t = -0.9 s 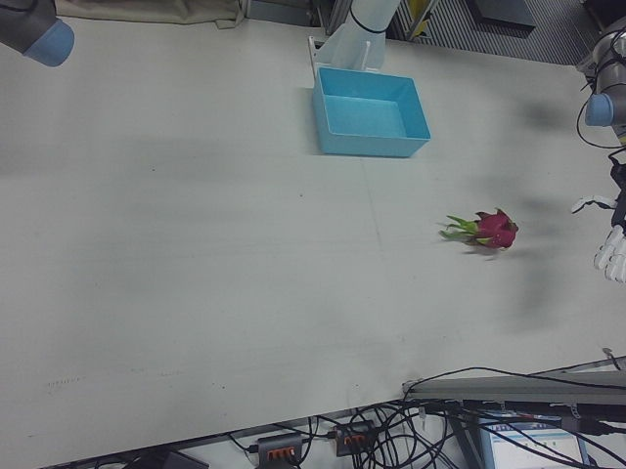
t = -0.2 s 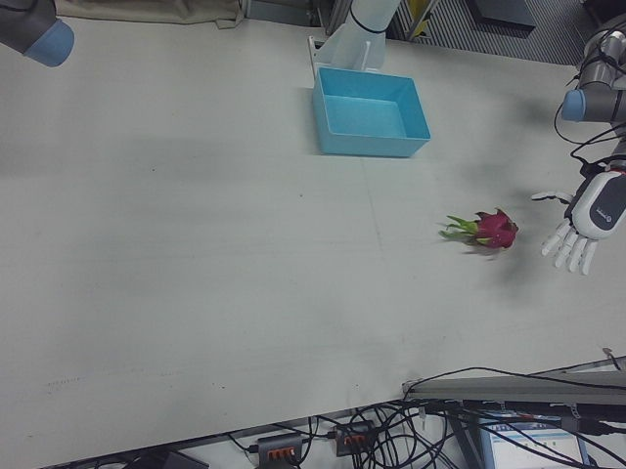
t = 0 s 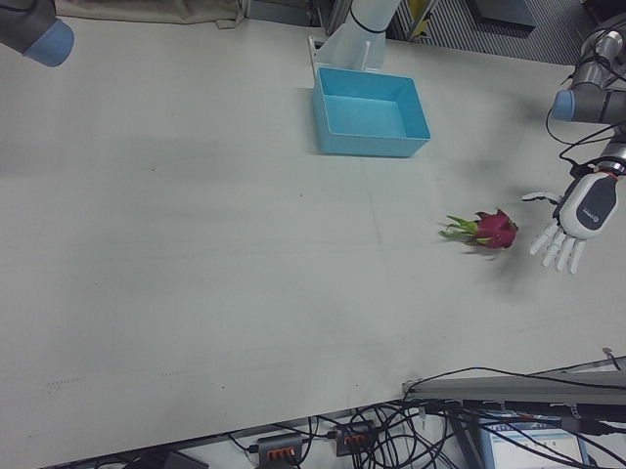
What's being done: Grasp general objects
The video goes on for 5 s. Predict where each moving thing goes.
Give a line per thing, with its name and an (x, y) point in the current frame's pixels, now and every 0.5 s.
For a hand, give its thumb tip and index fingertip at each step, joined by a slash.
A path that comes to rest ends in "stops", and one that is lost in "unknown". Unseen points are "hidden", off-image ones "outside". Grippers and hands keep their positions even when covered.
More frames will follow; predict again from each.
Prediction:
pink dragon fruit: (486, 230) (486, 230) (486, 230) (486, 229) (484, 225) (483, 221) (482, 220) (480, 203) (477, 184) (471, 154) (465, 123)
white five-fingered robot hand: (523, 198)/(532, 253) (501, 201)/(506, 254) (499, 205)/(506, 259) (496, 207)/(505, 261) (493, 201)/(497, 251) (490, 197)/(491, 242) (489, 197)/(493, 241) (488, 181)/(489, 225) (487, 162)/(484, 207) (485, 133)/(473, 177) (483, 104)/(463, 148)

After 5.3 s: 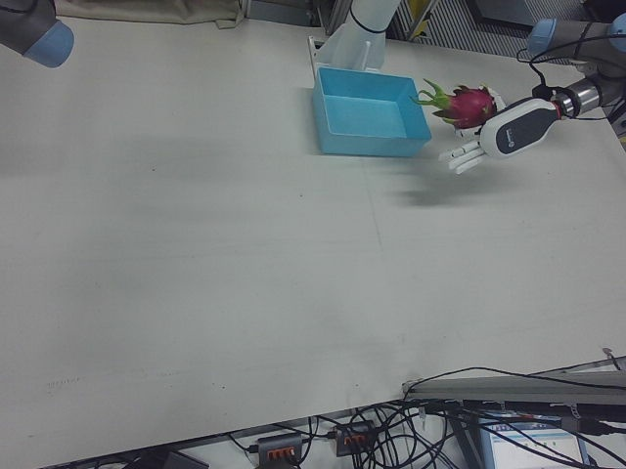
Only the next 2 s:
pink dragon fruit: (462, 107) (432, 85) (402, 64) (385, 76) (371, 98)
white five-fingered robot hand: (482, 88)/(457, 132) (454, 69)/(426, 112) (425, 50)/(395, 93) (425, 53)/(385, 99) (433, 62)/(383, 113)

